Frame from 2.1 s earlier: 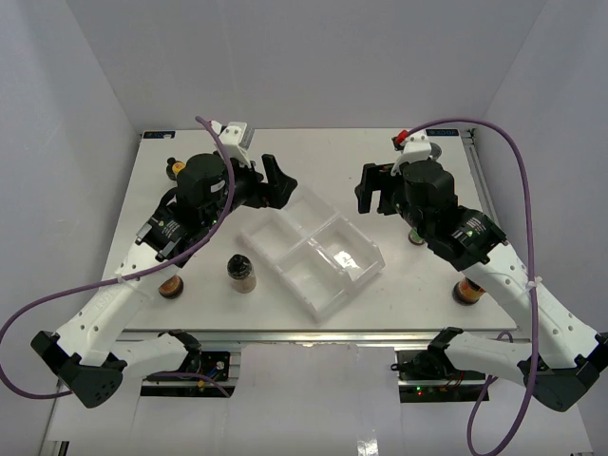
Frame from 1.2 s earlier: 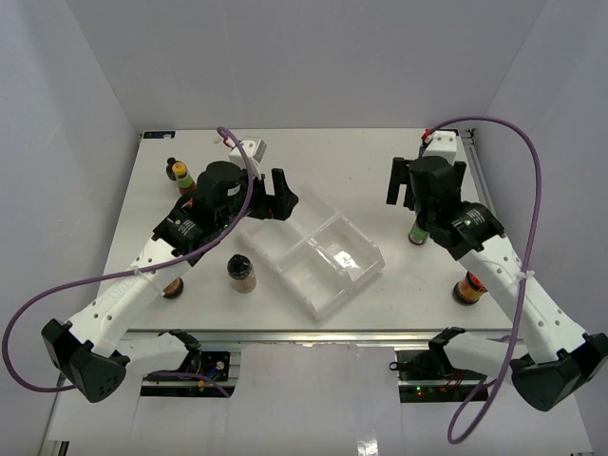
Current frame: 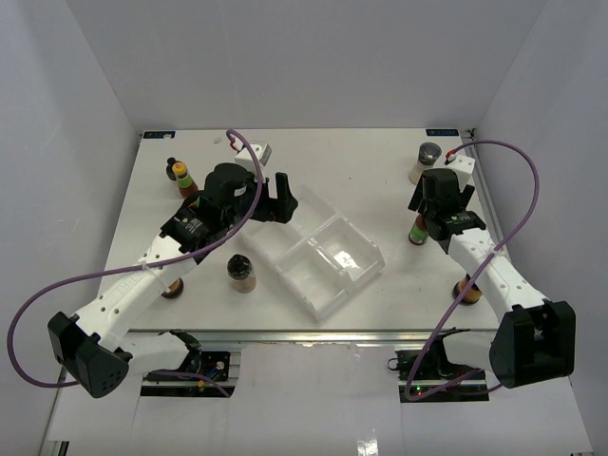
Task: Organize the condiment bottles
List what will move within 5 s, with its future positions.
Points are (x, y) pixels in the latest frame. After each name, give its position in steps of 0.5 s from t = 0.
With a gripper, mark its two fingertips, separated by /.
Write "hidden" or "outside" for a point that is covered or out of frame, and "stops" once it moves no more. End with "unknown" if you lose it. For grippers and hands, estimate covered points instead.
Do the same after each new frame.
yellow-capped sauce bottle: (421, 223) (421, 223) (422, 221) (397, 204) (335, 176) (313, 183) (305, 191) (301, 191) stops
robot's left gripper: (266, 196)/(297, 202) (264, 195)/(295, 201) (265, 196)/(296, 202) (264, 195)/(295, 201) (242, 184)/(275, 185) (228, 180)/(261, 179) (227, 180)/(261, 179) (222, 178)/(257, 176) (223, 178)/(256, 176) (225, 179)/(258, 177) (199, 172)/(230, 164)
robot's right gripper: (423, 199)/(450, 208) (429, 201)/(442, 206) (424, 201)/(438, 203) (396, 182)/(410, 181) (330, 152)/(343, 148) (303, 164)/(315, 159) (296, 172)/(307, 166) (293, 173)/(304, 167) (291, 175)/(301, 169) (288, 176)/(304, 167) (292, 160)/(321, 142)

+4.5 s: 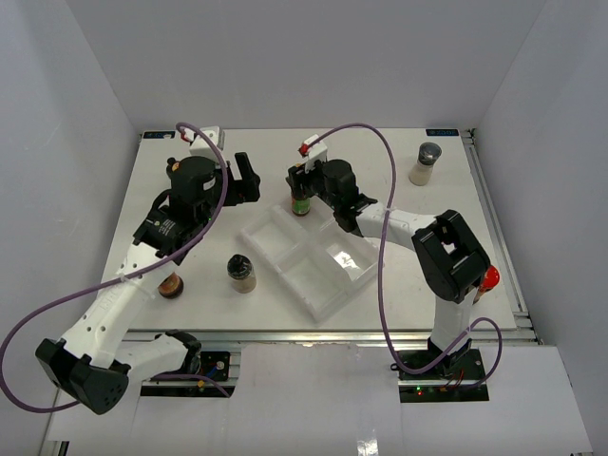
yellow-capped sauce bottle: (189, 190) (189, 190) (189, 190) (189, 190) (190, 190) (190, 190) (193, 202) (201, 206) (237, 189) (262, 190) (296, 196)
robot's left gripper: (225, 179)/(258, 177) (199, 172)/(230, 164) (169, 181)/(197, 168) (170, 181)/(194, 171) (171, 174)/(194, 165) (176, 173)/(188, 169) (178, 183)/(190, 178) (189, 188)/(201, 185) (223, 167)/(237, 167) (266, 172)/(279, 176) (290, 173)/(303, 178)
robot's right gripper: (288, 176)/(304, 166) (292, 160)/(321, 142) (335, 162)/(369, 144) (342, 169)/(377, 151) (354, 164)/(391, 147) (360, 167)/(397, 151) (361, 167)/(398, 150) (363, 166)/(400, 150) (366, 166)/(404, 151) (366, 168)/(404, 153) (371, 168)/(409, 153)

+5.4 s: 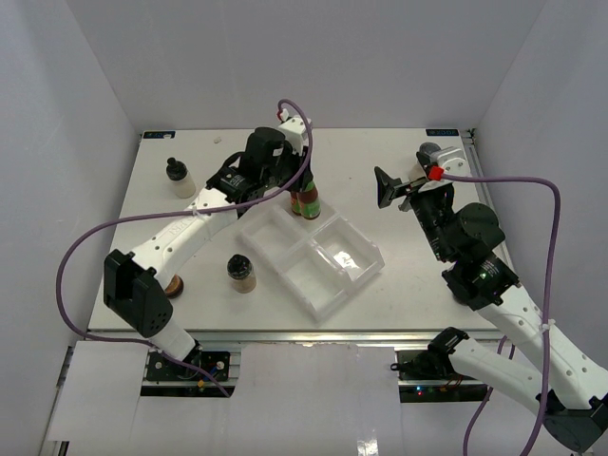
yellow-capped sauce bottle: (307, 195) (304, 205) stops
black-capped white seasoning bottle: (181, 180) (181, 180) (181, 180) (181, 180) (181, 180) (181, 180) (181, 180) (181, 180) (181, 180) (181, 181) (197, 193)
robot's left gripper: (301, 171)/(312, 176) (300, 191)/(311, 195) (301, 188)/(312, 193) (298, 185)/(319, 193) (285, 178)/(314, 187) (191, 132)/(222, 123) (157, 165)/(183, 151) (164, 177)/(188, 164) (171, 187)/(190, 177) (172, 189)/(191, 180) (189, 200)/(209, 193)

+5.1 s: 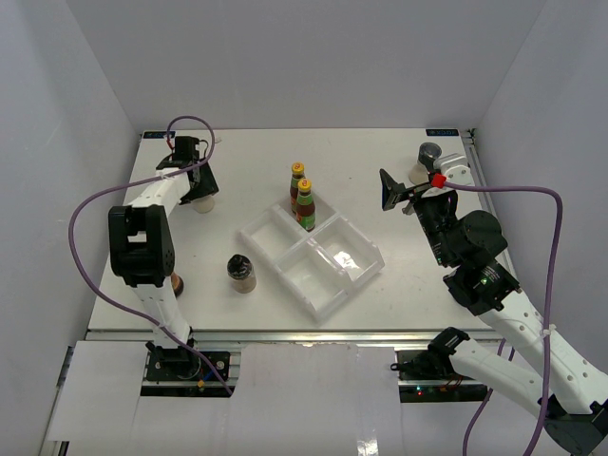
black-capped white seasoning bottle: (199, 195) (210, 194) (225, 192) (250, 203) (263, 223) (261, 229) stops
robot's left gripper: (191, 200)/(211, 193) (198, 197)/(220, 191) (212, 191)/(235, 189) (244, 202)/(264, 205) (267, 215)/(267, 215) (265, 212)/(265, 212) (241, 209)/(267, 210) (219, 263)/(249, 259) (229, 271)/(255, 268) (230, 272)/(254, 269) (225, 275)/(249, 271)
robot's right gripper: (382, 168)/(423, 155) (382, 168)/(422, 155) (382, 168)/(423, 155) (387, 171)/(428, 157) (390, 172)/(431, 159) (390, 172)/(431, 159) (390, 174)/(430, 160) (390, 176)/(429, 162) (392, 177)/(432, 162) (397, 177)/(438, 163) (398, 177)/(439, 163)

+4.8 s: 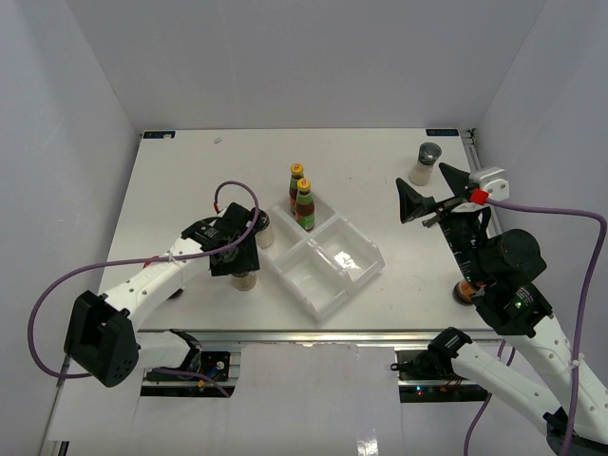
black-capped brown spice bottle: (242, 272) (239, 261) (237, 246) (257, 232) (273, 239) (280, 238) stops
robot's left gripper: (229, 272)/(253, 269) (223, 270)/(247, 266) (225, 251)/(250, 246) (245, 232)/(268, 230) (269, 224)/(269, 224) (253, 221)/(270, 220) (173, 227)/(202, 207) (150, 255)/(175, 229) (153, 274)/(176, 246) (146, 288)/(164, 258) (146, 285)/(164, 255)

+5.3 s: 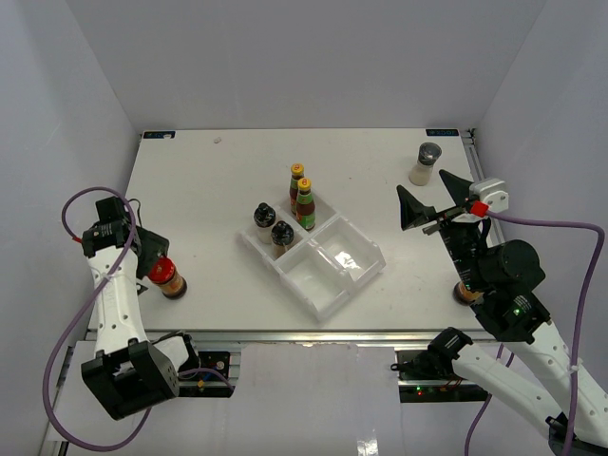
red-lidded sauce jar: (167, 277) (167, 279) (165, 280) (180, 272) (188, 268) (227, 255) (273, 251) (305, 257) (308, 261) (304, 266) (302, 268)
robot's left gripper: (145, 286)/(163, 256) (152, 290)/(170, 261) (156, 288)/(171, 265) (169, 279)/(188, 260) (175, 272)/(198, 258) (198, 253)/(224, 245) (261, 245)/(290, 246) (296, 249)/(324, 254) (297, 254)/(323, 259) (292, 262)/(318, 267) (290, 251)/(323, 256)

